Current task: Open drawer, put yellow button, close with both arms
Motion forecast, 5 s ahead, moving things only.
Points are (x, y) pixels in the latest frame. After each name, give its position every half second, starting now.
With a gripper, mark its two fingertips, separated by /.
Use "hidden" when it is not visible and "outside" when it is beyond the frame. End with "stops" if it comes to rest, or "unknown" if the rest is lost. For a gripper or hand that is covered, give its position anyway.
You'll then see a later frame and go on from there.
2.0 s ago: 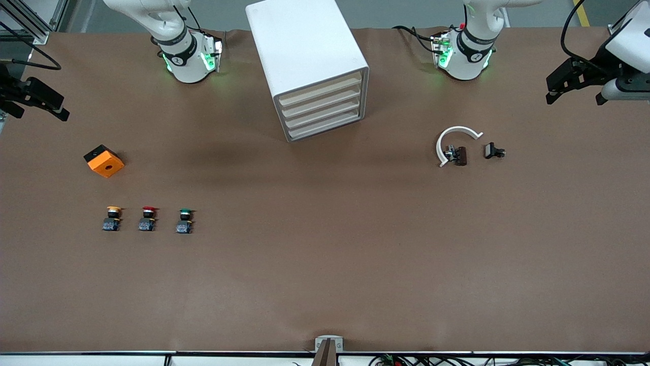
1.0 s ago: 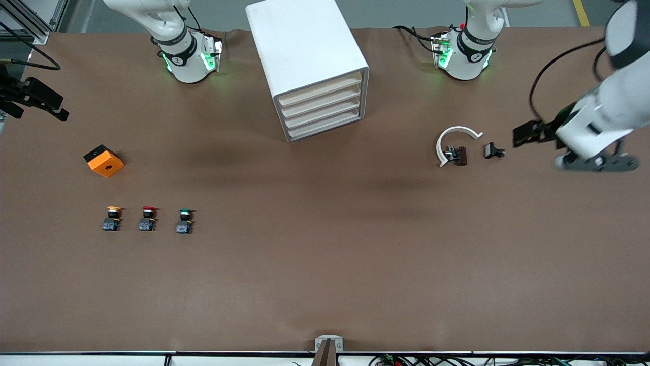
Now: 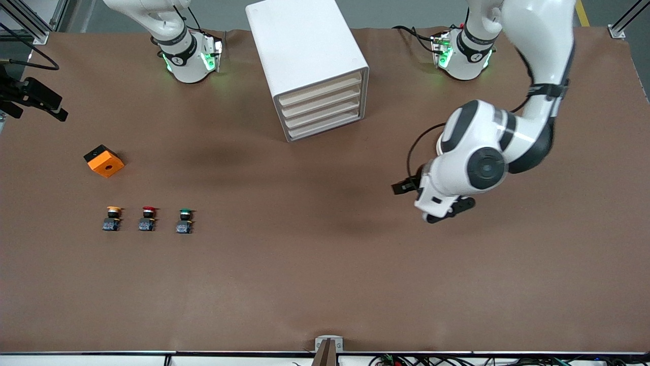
white drawer: (311, 60) (311, 60) (311, 60) (311, 60) (311, 60) (311, 60) (311, 60) (311, 60) (314, 70) (318, 82) (322, 94)
robot's left gripper: (399, 187)/(427, 176) (370, 179)/(391, 158) (353, 155)/(361, 129) (344, 139)/(346, 112) (334, 130)/(331, 105) (333, 111)/(330, 92) (330, 102)/(328, 88) (323, 92)/(322, 84) (323, 90)/(322, 87) (327, 105)/(326, 102) (332, 123)/(331, 120)
robot's right gripper: (23, 115)/(64, 118) (19, 115)/(61, 118) (41, 138)/(80, 141) (60, 168)/(96, 171) (76, 193)/(109, 198) (87, 204)/(116, 210) (92, 217)/(118, 223) (94, 223)/(120, 229) (95, 224)/(121, 227) (96, 224)/(120, 227) (106, 225)/(117, 226)

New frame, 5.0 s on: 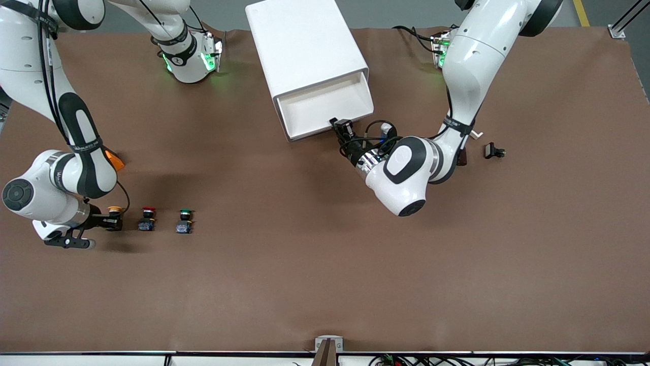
yellow push button: (114, 219) (107, 216) (105, 209) (161, 173) (227, 134) (321, 98) (350, 92) (346, 100) (343, 107) (340, 115) (340, 114)
white drawer: (322, 94) (324, 99) (326, 106) stops
robot's left gripper: (332, 123)/(331, 120) (333, 129)/(332, 126) (336, 138)/(335, 134) (342, 161)/(338, 140) (363, 183)/(365, 154) (384, 195)/(394, 164) (411, 200)/(431, 173) (417, 188)/(449, 176) (403, 182)/(435, 177) (377, 172)/(408, 170) (358, 156)/(387, 156)
robot's right gripper: (106, 225)/(117, 226) (103, 223)/(115, 224) (97, 218)/(110, 220) (121, 187)/(133, 192) (217, 137)/(229, 147) (312, 99)/(321, 111) (339, 92)/(345, 104) (333, 100)/(339, 112) (330, 104)/(337, 117) (323, 100)/(339, 126) (281, 127)/(310, 144)

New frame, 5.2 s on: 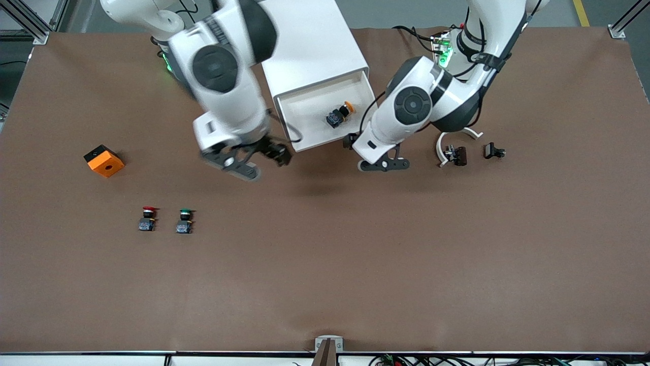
white drawer: (326, 107) (322, 97) (316, 77) (311, 62) stops
robot's left gripper: (350, 146)/(379, 145) (336, 134)/(364, 131) (325, 114)/(352, 110) (320, 104)/(348, 99) (319, 101)/(345, 94) (323, 119)/(351, 111) (372, 165)/(403, 157) (447, 185)/(482, 173) (497, 170)/(539, 163) (529, 124)/(577, 121) (524, 104)/(570, 104)
robot's right gripper: (246, 150)/(278, 163) (139, 189)/(176, 191) (88, 190)/(125, 193) (79, 180)/(117, 183) (35, 154)/(75, 160) (32, 143)/(72, 149) (38, 134)/(78, 139) (42, 131)/(82, 134) stops

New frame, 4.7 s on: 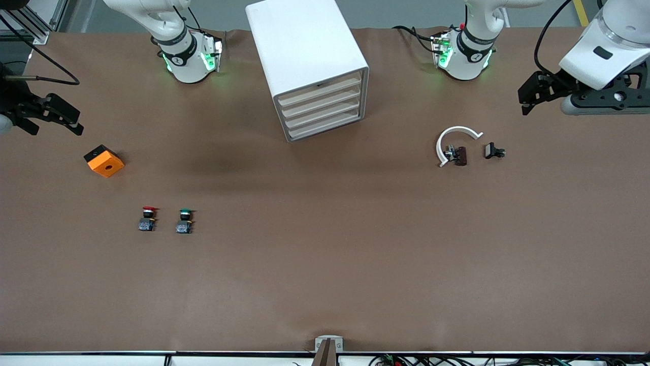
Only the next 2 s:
robot's left gripper: (524, 112)/(572, 112) (529, 100)/(575, 101) (539, 106)/(584, 107) (536, 111)/(581, 111) (543, 113)/(588, 113)

